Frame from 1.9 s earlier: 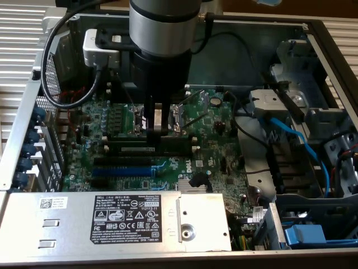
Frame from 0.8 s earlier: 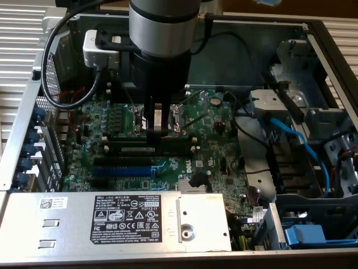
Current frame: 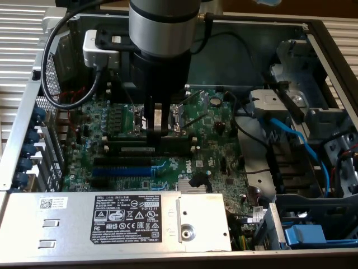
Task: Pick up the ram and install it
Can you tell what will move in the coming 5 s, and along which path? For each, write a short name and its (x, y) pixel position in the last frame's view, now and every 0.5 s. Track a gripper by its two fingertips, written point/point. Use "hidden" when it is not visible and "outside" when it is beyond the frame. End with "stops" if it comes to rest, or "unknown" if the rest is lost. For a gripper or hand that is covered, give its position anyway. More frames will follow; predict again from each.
gripper: (154, 141)/(154, 141) (154, 141)/(154, 141) (155, 130)/(155, 130) (156, 125)/(156, 125) stops

